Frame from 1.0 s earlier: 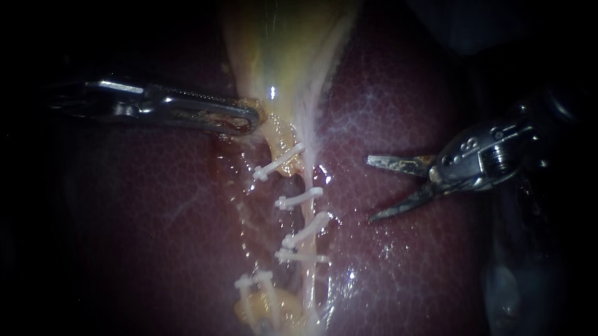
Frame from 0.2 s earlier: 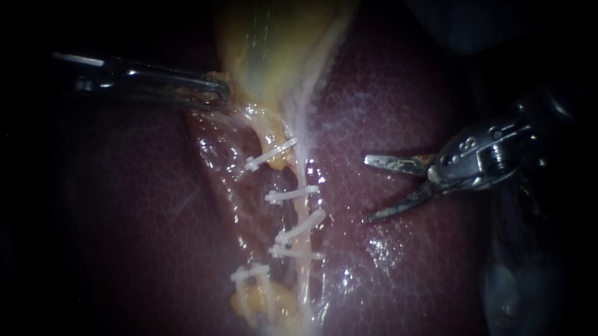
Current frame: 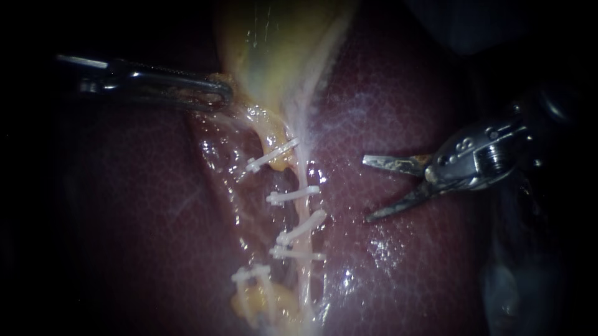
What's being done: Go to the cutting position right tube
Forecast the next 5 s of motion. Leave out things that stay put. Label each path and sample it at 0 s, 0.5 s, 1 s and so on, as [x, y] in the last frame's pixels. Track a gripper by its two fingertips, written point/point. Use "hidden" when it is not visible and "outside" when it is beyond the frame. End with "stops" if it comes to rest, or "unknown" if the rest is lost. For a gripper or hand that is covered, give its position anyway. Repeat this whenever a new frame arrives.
pale pink tube: [304, 220] [304, 220] [303, 220] [303, 220] [300, 220] [296, 220] [292, 220] [290, 217] [294, 216] [289, 222] [282, 223]
white surgical clip: [292, 195] [292, 195] [292, 195] [292, 195] [290, 195] [285, 195] [281, 195] [279, 189] [283, 187] [281, 195] [277, 194]
white surgical clip: [302, 228] [302, 228] [302, 228] [301, 228] [298, 229] [294, 231] [289, 231] [285, 229] [295, 222] [290, 231] [279, 231]
white surgical clip: [298, 254] [298, 254] [298, 254] [298, 254] [297, 254] [295, 255] [292, 255] [288, 252] [293, 251] [289, 257] [283, 257]
right gripper: [363, 161]/[365, 221] [341, 166]/[340, 221] [320, 182]/[314, 225] [320, 188]/[311, 220] [311, 195]/[301, 221] [292, 206]/[284, 224] [273, 210]/[264, 225] [266, 203]/[260, 214] [267, 194]/[264, 205] [252, 211]/[256, 226] [236, 211]/[251, 244]

